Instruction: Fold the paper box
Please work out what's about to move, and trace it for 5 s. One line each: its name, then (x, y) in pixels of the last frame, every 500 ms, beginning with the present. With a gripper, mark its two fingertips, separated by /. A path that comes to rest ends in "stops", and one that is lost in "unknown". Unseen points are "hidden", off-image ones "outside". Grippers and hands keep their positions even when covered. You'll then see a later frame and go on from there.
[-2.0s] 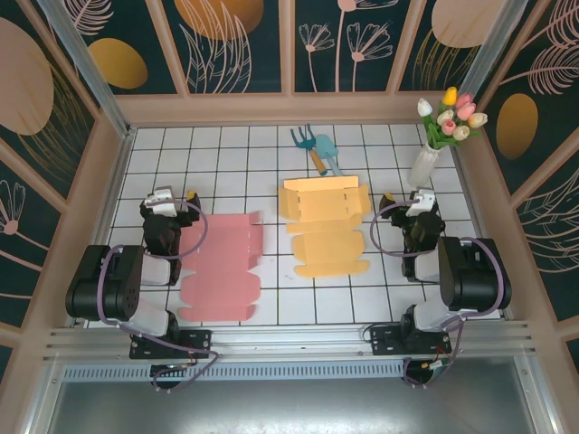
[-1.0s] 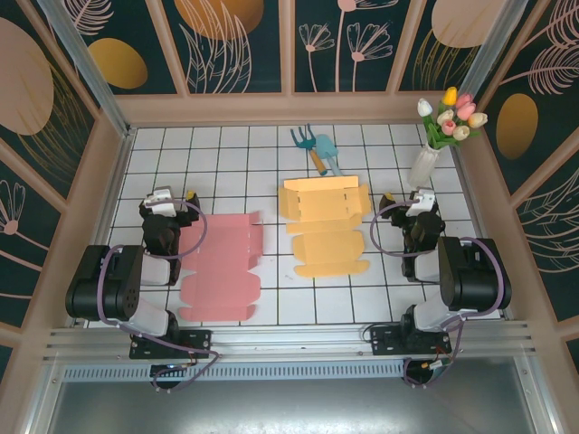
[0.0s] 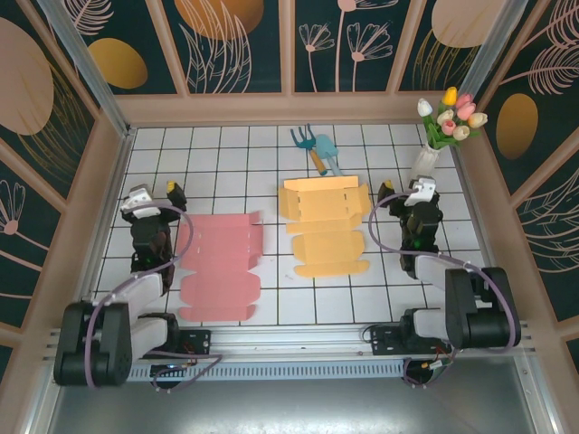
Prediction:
yellow paper box blank: (326, 224) (326, 224) (326, 224) (326, 224) (325, 226) (320, 227) (311, 226) stops
robot's left gripper: (137, 195)/(169, 183) (189, 186)/(214, 175) (248, 187)/(270, 184) (265, 196)/(284, 195) (279, 194)/(289, 194) (283, 201)/(284, 201) (268, 189)/(269, 189) (267, 192)/(267, 192) stops
robot's right gripper: (390, 182)/(422, 187) (358, 165)/(388, 173) (343, 198)/(371, 205) (345, 202)/(373, 208) (346, 203)/(375, 209) (343, 163)/(369, 165) (328, 176)/(339, 159) (337, 194)/(343, 178) (340, 196)/(343, 185) (339, 191)/(342, 182) (338, 194)/(338, 193)

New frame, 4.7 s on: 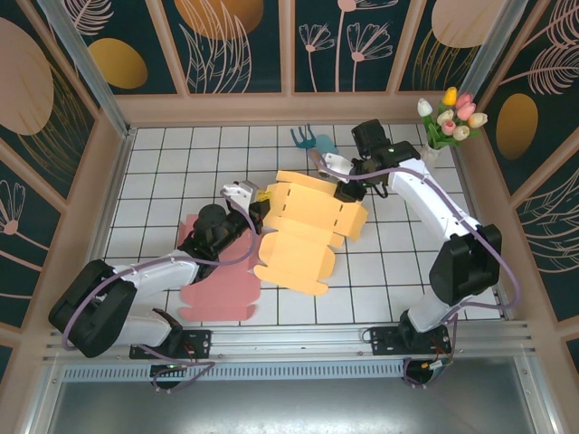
yellow paper box blank: (307, 229) (308, 227) (309, 225) (310, 229) (311, 235) (312, 240) (316, 239) (320, 244) (325, 244) (325, 241) (323, 238)
pink paper box blank: (220, 265) (220, 265) (220, 265) (220, 265) (219, 266) (219, 267) (219, 267) (219, 267) (219, 267) (223, 273) (229, 281)
robot's left gripper: (269, 194)/(270, 194) (264, 192)/(269, 194) (254, 183)/(259, 184) (282, 190)/(285, 189) (285, 179)/(288, 178) (278, 179)/(280, 179) (289, 186)/(290, 186) (302, 191)/(303, 191) (302, 202)/(302, 202) (283, 221)/(283, 221) (287, 225)/(293, 225)
robot's right gripper: (337, 194)/(340, 185) (338, 195)/(338, 195) (343, 191)/(343, 190) (345, 195)/(345, 194) (349, 203)/(350, 202) (345, 205)/(346, 204) (347, 201)/(347, 200) (348, 203)/(348, 203) (348, 207)/(348, 206) (348, 202)/(348, 201) (347, 198)/(347, 197)

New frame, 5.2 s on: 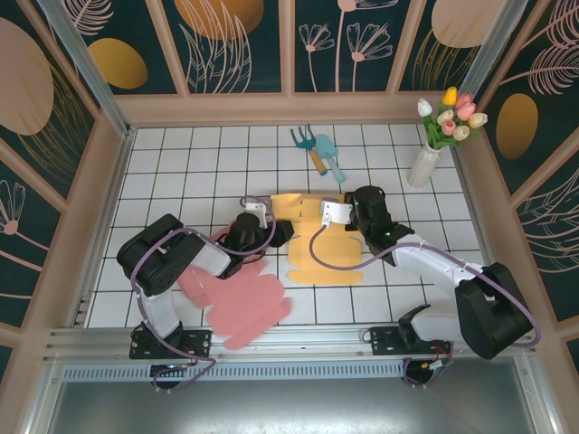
yellow paper box blank: (323, 237) (322, 237) (323, 236) (326, 235) (326, 236) (332, 237) (334, 234) (335, 231) (333, 228) (330, 225) (329, 224)
robot's left gripper: (285, 225)/(293, 225) (279, 226)/(289, 225) (292, 223)/(296, 222) (301, 221)/(305, 220) (302, 220)/(308, 219) (281, 208)/(288, 208) (246, 201)/(251, 202) (262, 202)/(267, 203) (274, 207)/(279, 210) (282, 205)/(287, 208) (284, 208)/(291, 212)

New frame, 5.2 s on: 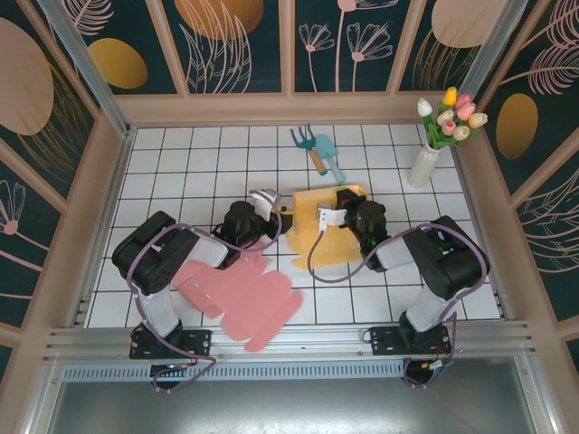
yellow paper box blank: (329, 224) (329, 224) (329, 224) (329, 224) (328, 223) (327, 223) (322, 221) (314, 220) (307, 218) stops
robot's left gripper: (286, 209)/(293, 214) (285, 213)/(295, 220) (284, 214)/(296, 222) (290, 210)/(303, 218) (292, 205)/(306, 213) (291, 202)/(305, 208) (288, 198)/(300, 201) (280, 193)/(290, 194) (277, 191)/(283, 192) (270, 195)/(284, 196) (269, 198)/(282, 200)
robot's right gripper: (337, 191)/(338, 190) (338, 191)/(338, 190) (337, 191)/(338, 190) (338, 191)/(338, 190) (338, 191)/(338, 191) (338, 191)/(338, 191) (337, 191)/(337, 191) (332, 193)/(332, 192) (327, 194)/(327, 193) (326, 194)/(326, 193) (325, 202)/(326, 194)

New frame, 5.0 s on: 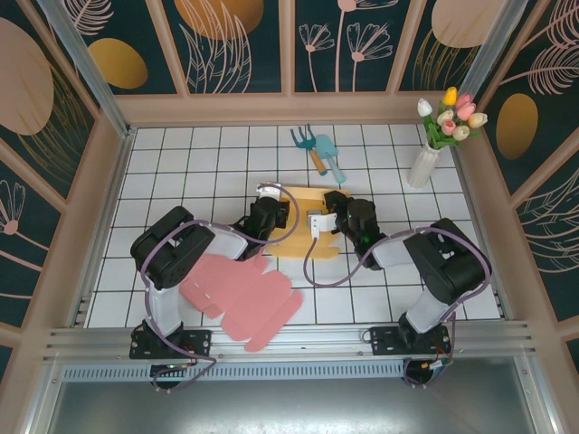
yellow paper box blank: (307, 221) (298, 222) (296, 221) (297, 221) (296, 221) (295, 220) (294, 219) (296, 218) stops
robot's left gripper: (269, 198)/(282, 200) (266, 200)/(275, 201) (269, 197)/(275, 198) (271, 197)/(273, 197) stops
robot's right gripper: (325, 202)/(326, 194) (322, 203)/(326, 190) (325, 175)/(337, 174) (314, 189)/(325, 191) (316, 192)/(328, 195) (308, 193)/(318, 197) (305, 196)/(312, 198) (311, 203)/(319, 206) (326, 209)/(335, 211) (321, 204)/(329, 206) (312, 202)/(320, 204)

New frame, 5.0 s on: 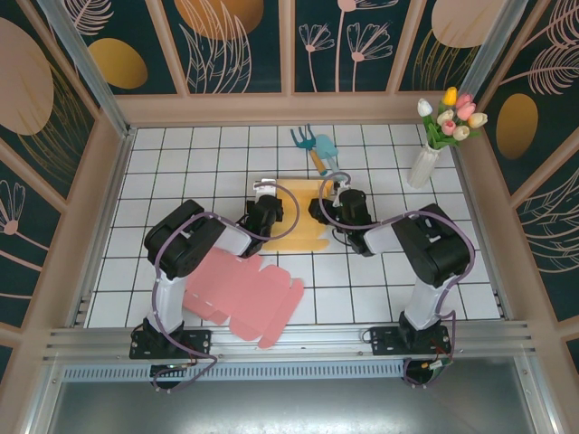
robot's left gripper: (268, 194)/(270, 194) (269, 193)/(271, 193) (269, 193)/(271, 193) (266, 192)/(268, 192) (272, 193)/(274, 193) (279, 191)/(281, 192) stops
robot's right gripper: (312, 202)/(319, 204) (328, 195)/(337, 198) (315, 197)/(322, 198) (308, 193)/(314, 194) (318, 205)/(328, 205) (348, 195)/(362, 194) (354, 208)/(366, 204) (343, 215)/(354, 210) (336, 210)/(348, 205) (331, 209)/(341, 204) (330, 203)/(339, 200)

